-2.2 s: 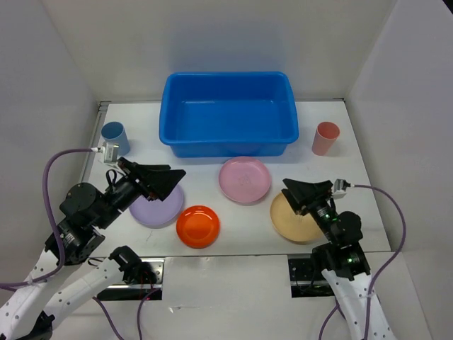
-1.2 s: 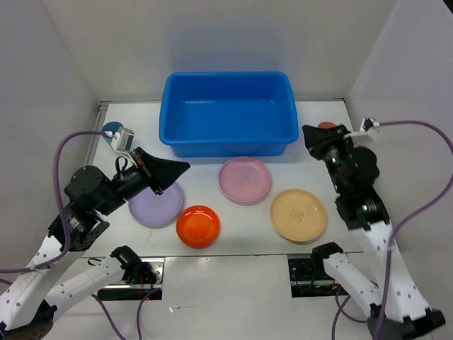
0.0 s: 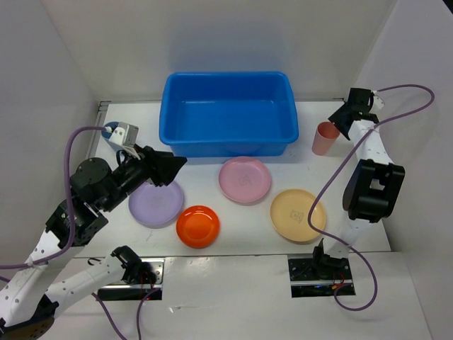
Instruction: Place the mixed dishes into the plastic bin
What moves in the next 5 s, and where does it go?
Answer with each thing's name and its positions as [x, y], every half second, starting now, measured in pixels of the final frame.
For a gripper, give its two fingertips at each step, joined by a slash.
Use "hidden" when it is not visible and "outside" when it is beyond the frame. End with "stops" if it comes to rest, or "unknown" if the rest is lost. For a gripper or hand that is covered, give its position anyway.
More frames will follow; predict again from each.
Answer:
salmon pink cup: [325, 138] [325, 138] [325, 138] [320, 126] [290, 124] [262, 122] [264, 128] [269, 129] stops
robot's left gripper: [174, 153]/[186, 157] [171, 153]/[185, 158] [164, 155]/[179, 160] [161, 158]/[177, 163] [161, 161]/[176, 165] [162, 164]/[177, 168] [162, 165]/[178, 169] [162, 164]/[178, 169] [163, 165]/[179, 169] [159, 163]/[176, 165] [154, 118]/[158, 117]
robot's right gripper: [335, 123]/[346, 133] [337, 128]/[348, 139] [336, 138]/[339, 141] [339, 120]/[339, 120] [281, 94]/[281, 94] [274, 123]/[274, 123] [277, 129]/[277, 129] [282, 132]/[284, 133] [280, 129]/[287, 132] [276, 109]/[298, 117] [286, 107]/[309, 115]

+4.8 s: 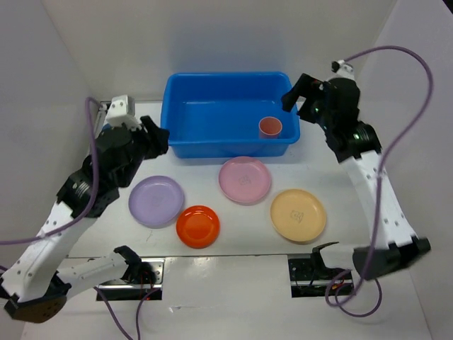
blue cup: [116, 138] [116, 138] [116, 138] [116, 138] [117, 137] [119, 132] [121, 128] [123, 112] [173, 99] [190, 108] [192, 124]
robot's left gripper: [153, 133]/[167, 130] [134, 114]/[134, 114] [93, 132]/[102, 122] [93, 142]/[102, 132] [95, 144]/[103, 137] [103, 128]/[104, 127] [103, 133]/[107, 131] [109, 123]/[109, 123] [166, 87]/[166, 87] [182, 119]/[182, 119] [182, 124]/[182, 124]
robot's right gripper: [284, 97]/[308, 107] [275, 125]/[296, 131] [271, 132]/[291, 137] [270, 132]/[291, 137] [270, 133]/[291, 138] [272, 135]/[293, 140] [275, 136]/[296, 141] [275, 138]/[296, 142] [274, 143]/[295, 149] [273, 149]/[294, 154] [273, 151]/[293, 157]

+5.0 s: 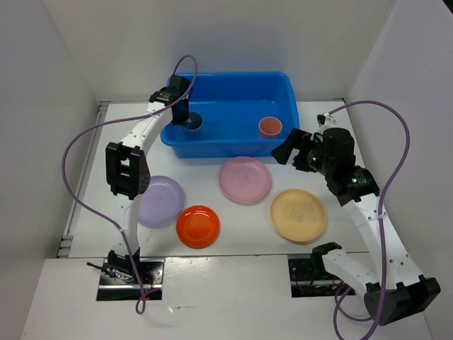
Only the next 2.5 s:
robot's left gripper: [181, 124]/[182, 124] [175, 123]/[184, 123] [159, 85]/[175, 84] [157, 97]/[173, 95] [147, 102]/[161, 100] [147, 103]/[162, 101]
robot's right gripper: [273, 152]/[293, 157] [272, 154]/[293, 160] [269, 172]/[289, 178] [266, 175]/[278, 180] [263, 181]/[273, 186] [265, 186]/[265, 186]

